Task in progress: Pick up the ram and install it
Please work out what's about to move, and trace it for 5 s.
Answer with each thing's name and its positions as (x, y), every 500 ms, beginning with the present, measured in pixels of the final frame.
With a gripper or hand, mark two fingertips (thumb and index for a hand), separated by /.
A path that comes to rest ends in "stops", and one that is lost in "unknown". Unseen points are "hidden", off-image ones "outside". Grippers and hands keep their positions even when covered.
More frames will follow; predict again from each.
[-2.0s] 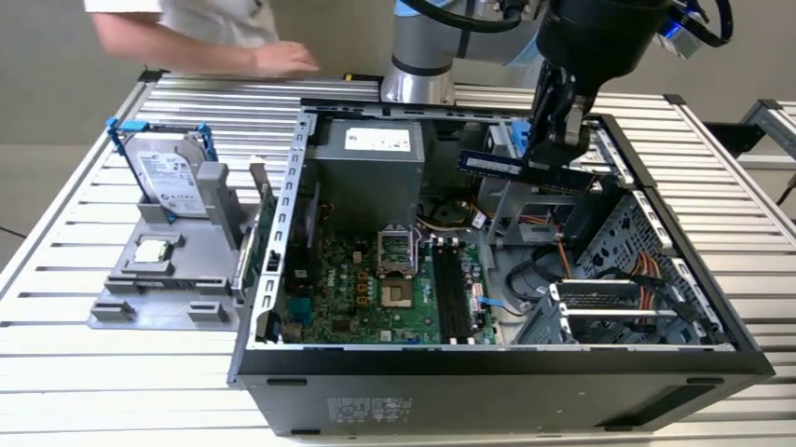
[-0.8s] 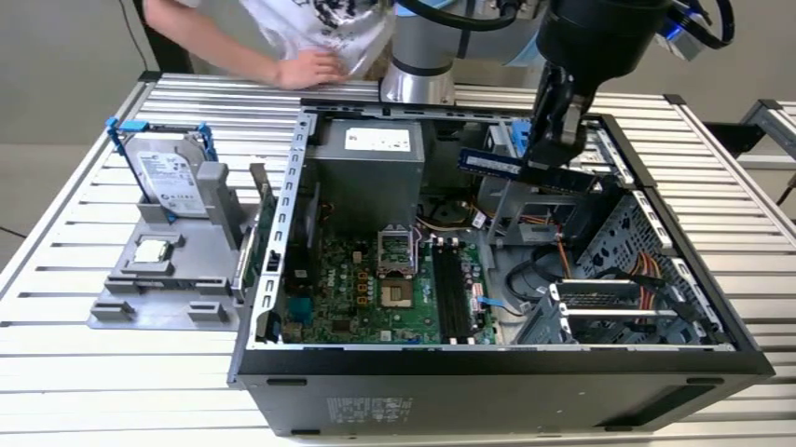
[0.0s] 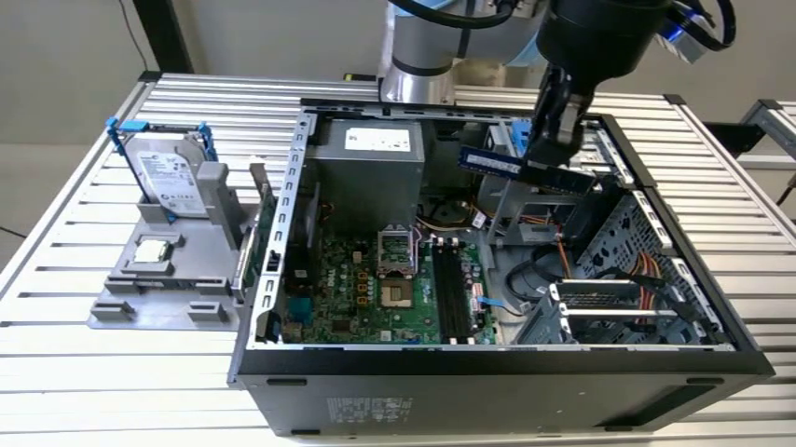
human hand: outside outside outside outside (776, 35)/(787, 41) (785, 37)/(790, 52) (794, 40)/(792, 62) outside outside outside outside

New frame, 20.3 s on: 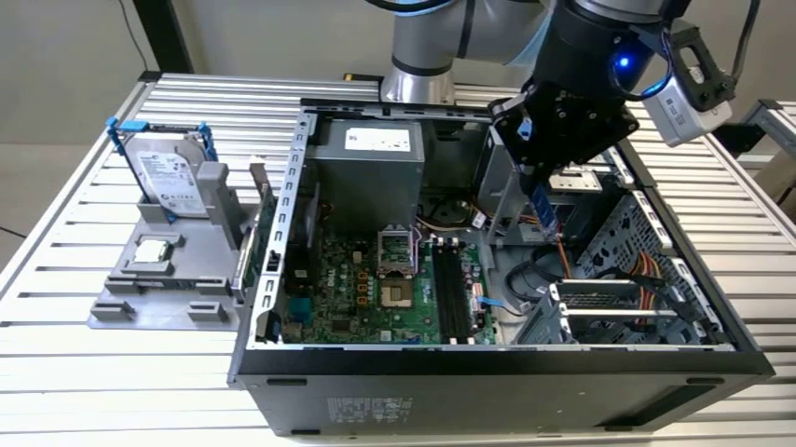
blue RAM stick: (532, 181) (531, 184) (529, 186) (528, 187) (526, 187) (524, 189) (523, 191) stops
gripper: (530, 188)/(530, 188) (530, 190)/(530, 190) (529, 192)/(529, 192) (528, 193)/(528, 193) (527, 194)/(527, 194) (526, 196)/(526, 196) (525, 198)/(525, 198) (524, 200)/(524, 200) stops

